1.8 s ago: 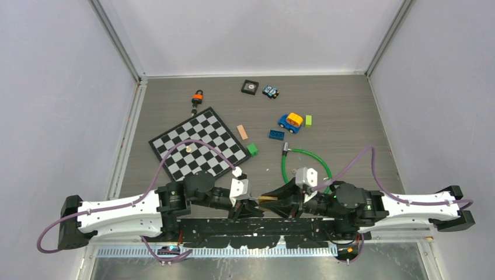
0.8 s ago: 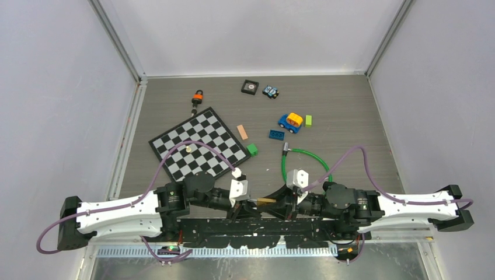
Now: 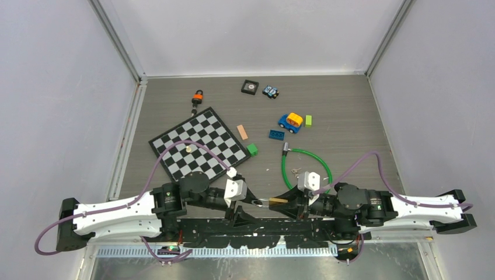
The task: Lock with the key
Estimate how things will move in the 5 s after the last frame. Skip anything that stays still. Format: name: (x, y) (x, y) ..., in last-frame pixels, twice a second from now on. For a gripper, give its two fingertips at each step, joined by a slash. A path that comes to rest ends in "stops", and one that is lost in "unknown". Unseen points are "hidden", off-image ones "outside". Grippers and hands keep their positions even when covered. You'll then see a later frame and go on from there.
brass padlock: (273, 201) (274, 206) (273, 209) (274, 208) (276, 206) (275, 205) (272, 206) (270, 207) (268, 209) (263, 213) (243, 221)
robot's left gripper: (262, 205)/(261, 222) (260, 207)/(260, 217) (261, 211)/(261, 212) (261, 213)/(261, 214) (261, 206)/(261, 207) (263, 202)/(263, 215) (270, 211)/(270, 219) (272, 215)/(271, 217) (266, 214)/(266, 216) (259, 212)/(259, 214) (260, 210)/(260, 211)
robot's right gripper: (270, 204)/(271, 199) (271, 211)/(272, 206) (271, 213)/(271, 208) (272, 215)/(272, 210) (274, 210)/(274, 204) (273, 211)/(273, 205) (270, 212)/(271, 206) (268, 211)/(269, 206) (278, 206)/(281, 191) (286, 207)/(287, 194) (264, 214)/(266, 204)

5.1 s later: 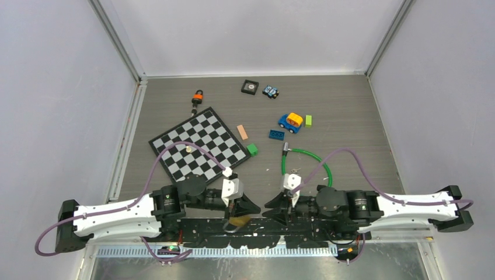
brass padlock: (237, 222) (223, 210) (224, 208) (224, 209) (227, 211) (227, 213) (232, 216) (235, 206) (239, 187) (241, 177) (241, 178)
robot's left gripper: (260, 210)/(260, 210) (257, 197)/(257, 198) (229, 185)/(249, 197) (216, 193)/(238, 199) (226, 197)/(246, 204) (224, 201)/(244, 211) (232, 204)/(242, 210) (228, 199)/(243, 206) (237, 169)/(252, 173) (235, 165)/(246, 179) (240, 166)/(248, 183)
robot's right gripper: (263, 213)/(264, 205) (268, 203)/(269, 199) (266, 201)/(270, 196) (267, 200)/(271, 195) (268, 200)/(271, 194) (268, 200)/(272, 194) (269, 199)/(273, 193) (271, 197)/(275, 192) (273, 189)/(278, 185) (284, 174)/(291, 172) (267, 174)/(273, 173)

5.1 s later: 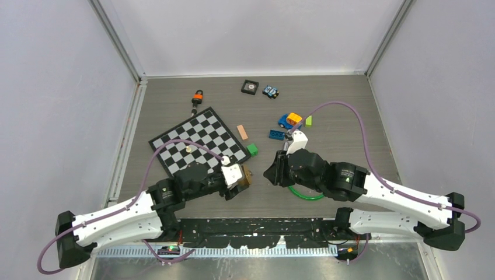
brass padlock: (241, 179) (244, 186) (244, 186) (245, 186) (247, 186) (247, 187) (240, 197) (243, 197) stops
small silver padlock key: (251, 174) (256, 184) (255, 185) (256, 185) (258, 184) (269, 181) (278, 183) (271, 194) stops
robot's left gripper: (241, 167)/(248, 184) (247, 175)/(251, 193) (248, 176)/(251, 194) (248, 178)/(252, 196) (250, 177)/(253, 195) (250, 177)/(254, 194) (237, 185)/(243, 201) (244, 185)/(252, 199) (246, 185)/(255, 199) (239, 171)/(256, 187) (218, 159)/(241, 163)
robot's right gripper: (266, 174)/(270, 173) (255, 182)/(260, 180) (255, 185)/(258, 183) (256, 183)/(257, 183) (260, 182)/(260, 182) (274, 179)/(274, 179) (287, 179)/(287, 179) (269, 190)/(273, 189) (273, 184)/(284, 183) (283, 184)/(293, 184) (295, 173)/(312, 174)

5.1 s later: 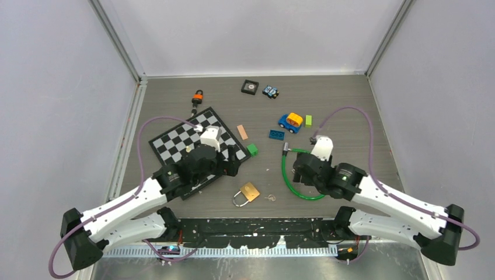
orange and black padlock with keys: (197, 98) (197, 98) (197, 98) (197, 98) hidden (197, 98) (197, 98) (204, 97) (226, 92) (245, 135) (263, 182)
robot's left gripper: (217, 158)/(240, 161) (210, 161)/(233, 161) (196, 159)/(219, 162) (190, 148)/(215, 150) (196, 104)/(218, 104) (190, 94)/(209, 94) (192, 97)/(207, 97) (195, 101)/(202, 101) (219, 91)/(228, 93) (249, 162)/(253, 170) (265, 183)/(265, 195)
robot's right gripper: (297, 172)/(314, 173) (311, 172)/(327, 176) (312, 163)/(328, 169) (308, 169)/(325, 174) (299, 179)/(314, 184) (292, 184)/(308, 187) (289, 181)/(304, 182) (288, 180)/(304, 181) (290, 172)/(306, 174) (284, 162)/(296, 163) (280, 184)/(285, 179)

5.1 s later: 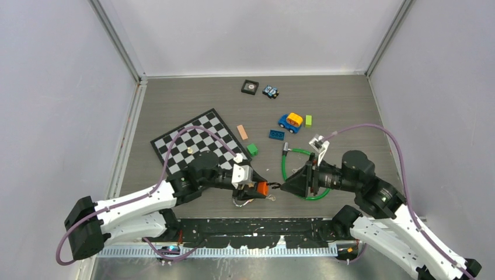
robot's left gripper: (266, 183)/(266, 195) (267, 186)/(266, 197) (268, 188)/(267, 199) (270, 186)/(268, 198) (270, 186)/(268, 198) (270, 185)/(269, 196) (271, 185)/(269, 196) (271, 184)/(270, 195) (273, 173)/(271, 200) (272, 174)/(270, 200) (276, 180)/(274, 193)

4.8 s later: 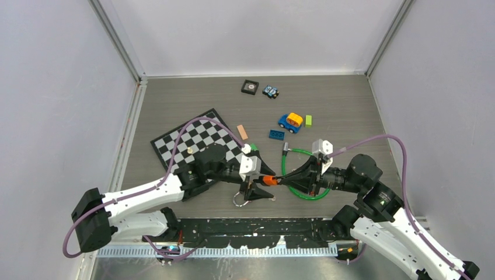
orange and black padlock with keys: (271, 180) (271, 182) (272, 184) (273, 184) (273, 185) (273, 186) (267, 189) (260, 192) (255, 194) stops
robot's left gripper: (275, 176)/(273, 196) (276, 179)/(274, 195) (275, 180)/(274, 193) (275, 184)/(274, 191) (274, 185)/(274, 191) (275, 185)/(275, 191) (268, 190)/(268, 196) (260, 190)/(260, 196) (255, 191)/(255, 198) (252, 192)/(253, 199) (251, 194)/(251, 200)
robot's right gripper: (281, 179)/(281, 177) (283, 181)/(283, 179) (284, 183)/(284, 181) (284, 183)/(284, 181) (282, 180)/(282, 179) (280, 182)/(280, 180) (270, 190)/(270, 188) (263, 191)/(263, 189) (257, 193)/(258, 192) (254, 195)/(254, 193) (251, 196)/(251, 194)

